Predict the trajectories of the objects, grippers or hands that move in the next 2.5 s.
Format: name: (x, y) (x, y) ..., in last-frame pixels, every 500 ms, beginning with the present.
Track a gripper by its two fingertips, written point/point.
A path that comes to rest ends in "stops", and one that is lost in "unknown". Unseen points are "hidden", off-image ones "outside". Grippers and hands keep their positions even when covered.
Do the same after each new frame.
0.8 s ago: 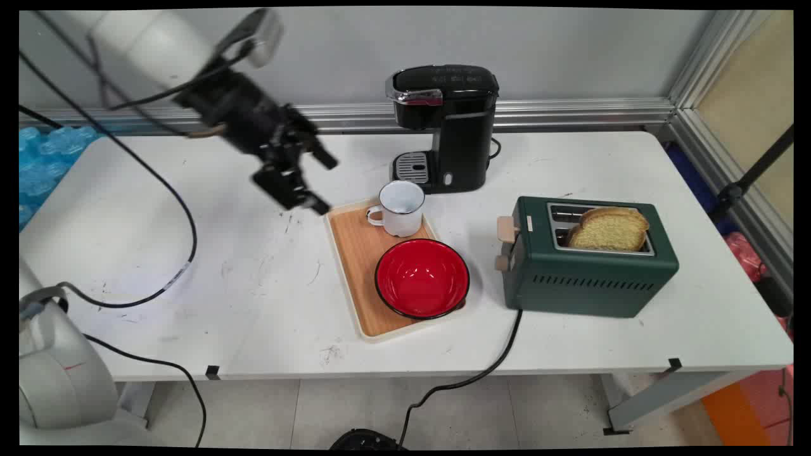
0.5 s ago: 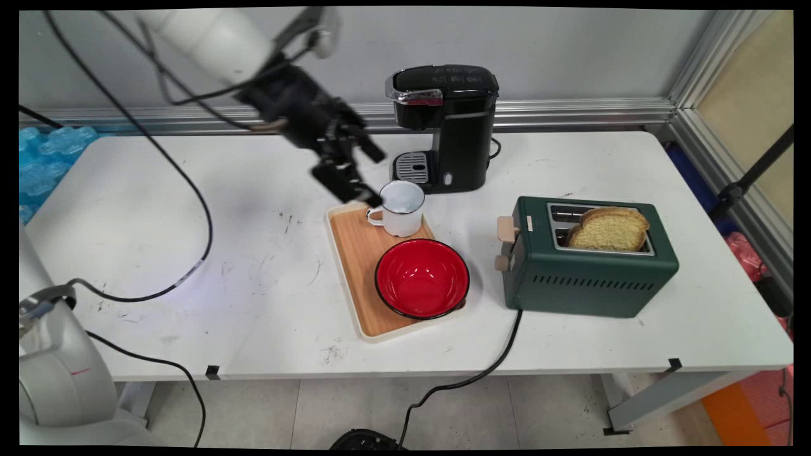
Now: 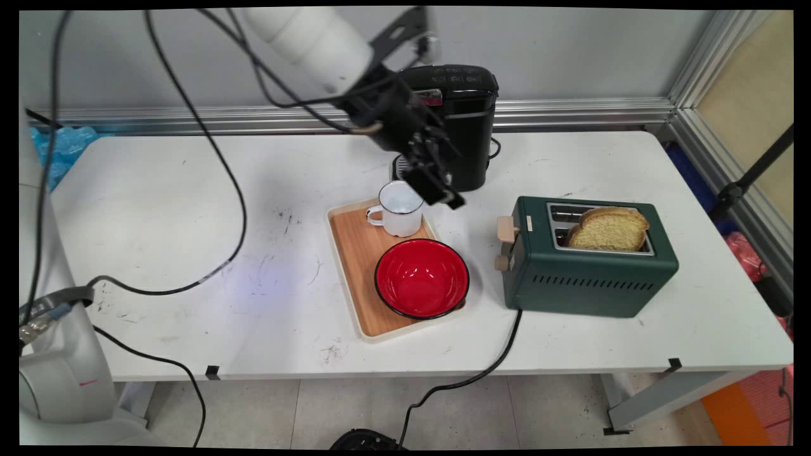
slice of bread: (608, 233) (608, 233) (608, 233) (608, 235) (606, 246) (605, 252)
beige toaster lever: (506, 229) (506, 229) (505, 230) (504, 232) (502, 241) (501, 248)
black robot gripper: (460, 205)/(455, 161) (491, 210)/(491, 188) (515, 217)/(519, 212) (511, 229)/(517, 222) (503, 237)/(509, 232) (499, 245)/(507, 240)

